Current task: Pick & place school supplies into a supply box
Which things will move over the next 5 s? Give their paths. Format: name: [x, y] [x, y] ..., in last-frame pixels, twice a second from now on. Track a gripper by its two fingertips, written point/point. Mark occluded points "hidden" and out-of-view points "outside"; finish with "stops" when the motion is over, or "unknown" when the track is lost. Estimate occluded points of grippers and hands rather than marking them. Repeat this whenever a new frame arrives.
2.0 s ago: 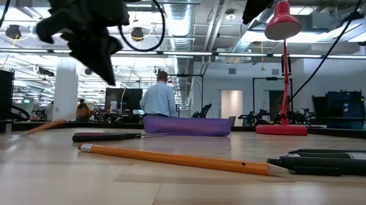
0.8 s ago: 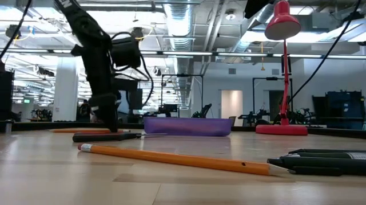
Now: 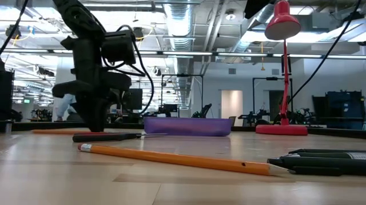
orange pencil: [76, 132] [82, 129] [107, 112] [134, 97] [154, 101] [175, 105] [184, 124] [184, 130] stops
robot's left gripper: [95, 136]/[92, 136] [107, 132]/[107, 132] [145, 102]/[145, 102] [164, 80]/[164, 80] [192, 79]/[192, 79] [213, 93]/[213, 93] [203, 101]/[204, 102] [197, 94]/[198, 92] [152, 82]/[148, 78] [112, 90]/[108, 87] [96, 110]/[92, 108]
robot's right gripper: [247, 14]/[247, 18] [246, 14]/[247, 18] [246, 14]/[247, 18] [246, 14]/[247, 18] [247, 14]/[247, 18] [257, 13]/[257, 17] [258, 12]/[257, 16] [259, 12]/[259, 16] [251, 7]/[251, 12] [249, 4]/[248, 9] [242, 8]/[242, 12]

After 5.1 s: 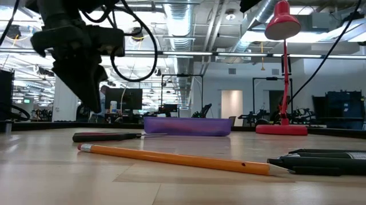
black and red scissors: [120, 137] [122, 137] [124, 136] [125, 133] [134, 109] [158, 89] [176, 90] [184, 101] [185, 112] [183, 124] [183, 127]
robot's left gripper: [98, 112]/[94, 111] [95, 136]/[92, 137] [81, 149]/[76, 151] [81, 140]/[77, 141] [97, 109]/[94, 109] [139, 92]/[138, 92] [153, 89]/[152, 89] [166, 105]/[165, 106] [158, 112]/[157, 113] [159, 112]/[157, 113] [153, 81]/[150, 79]
robot's right gripper: [242, 8]/[242, 12] [242, 8]/[242, 12] [241, 10]/[241, 14] [241, 10]/[241, 14] [240, 12]/[241, 16] [240, 12]/[240, 16] [238, 16]/[239, 19] [237, 17]/[238, 20] [238, 15]/[238, 19] [238, 15]/[238, 19] [260, 31]/[256, 37]

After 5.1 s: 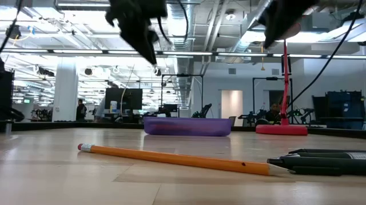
clear pen with black grip: [350, 157] [350, 157] [350, 157] [350, 157] [349, 157] [344, 155] [327, 146] [272, 86] [219, 89] [205, 88] [198, 98]
black pen: [345, 153] [345, 153] [345, 153] [345, 153] [342, 152] [339, 151] stops
robot's left gripper: [154, 65]/[151, 63] [147, 34]/[144, 30] [144, 26]/[141, 22] [134, 36]/[131, 31] [131, 35]/[128, 32] [133, 35]/[130, 32] [133, 36]/[132, 33] [133, 36]/[131, 34] [122, 37]/[118, 34] [112, 31]/[110, 29] [115, 28]/[115, 27]
robot's right gripper: [271, 42]/[266, 48] outside/[356, 79] outside outside outside outside [365, 151]/[364, 151] [301, 95]/[301, 95] [236, 94]/[236, 94] [215, 96]/[215, 96] [210, 96]/[210, 96]

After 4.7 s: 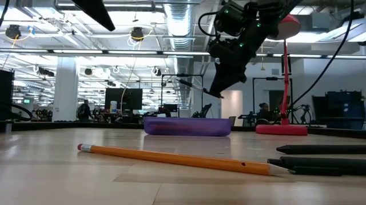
clear pen with black grip: [200, 88] [196, 104] [192, 129] stops
black pen: [338, 150] [338, 150] [338, 150] [338, 150] [338, 150] [338, 150] [336, 149] [331, 146] [296, 125] [239, 93] [200, 91]
robot's left gripper: [113, 30]/[111, 28] [116, 28]/[115, 27] [112, 28]/[112, 26] [113, 28]/[112, 26] [117, 25]/[117, 24] [118, 24]/[117, 24] [121, 22]/[121, 20] [123, 20]/[123, 17] stops
robot's right gripper: [211, 94]/[211, 94] [207, 108]/[207, 108] [205, 105]/[206, 106] [217, 96]/[218, 98] [270, 65]/[265, 69] [364, 109]/[351, 111] outside/[362, 151] outside [352, 132]/[351, 132] [260, 99]/[260, 99] [207, 93]/[207, 93]

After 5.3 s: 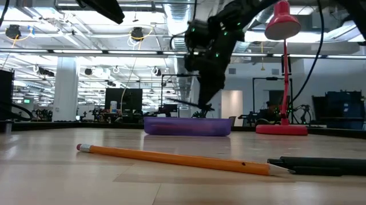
black pen: [190, 104] [189, 128] stops
orange pencil: [185, 160] [185, 160] [185, 160] [186, 159] [187, 159] [189, 158] [185, 149] [179, 136] [173, 122] [181, 113] [189, 104]
black pen with clip: [350, 167] [350, 167] [350, 167] [350, 167] [350, 166] [349, 165] [347, 163] [344, 161] [340, 158] stops
robot's left gripper: [121, 22]/[123, 19] [118, 24]/[119, 22] [112, 61]/[103, 58] [103, 108]/[84, 105] [130, 131]/[109, 131] [161, 161]/[144, 165] [144, 163]/[143, 163] [155, 143]/[155, 143] [166, 120]/[166, 120] [171, 117]/[171, 117] [179, 108]/[179, 108]
robot's right gripper: [199, 107]/[199, 107] [206, 111]/[207, 112] [212, 65]/[211, 71] [262, 21]/[260, 29] [298, 21]/[295, 29] [321, 25]/[314, 31] [323, 27]/[317, 32] [321, 27]/[315, 32] [319, 28]/[313, 32] stops

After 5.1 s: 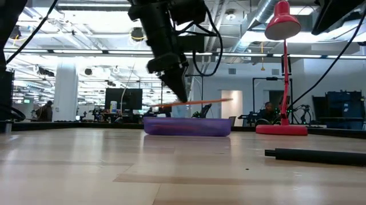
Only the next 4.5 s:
orange pencil: [190, 102] [182, 103] [184, 103] [186, 116] [186, 125] stops
robot's left gripper: [183, 102]/[183, 102] [178, 102]/[178, 102] [179, 102]/[179, 102] [182, 101]/[182, 102] [182, 93]/[181, 94] [165, 52]/[163, 51] [118, 45]/[115, 43] [103, 37]/[101, 35] stops
robot's right gripper: [320, 31]/[315, 34] [320, 31]/[315, 35] [320, 31]/[315, 35] [320, 31]/[315, 35] [318, 29]/[314, 34] [278, 18]/[274, 27] [302, 81]/[294, 89] outside/[363, 153] outside/[354, 155] [365, 165]/[357, 163]

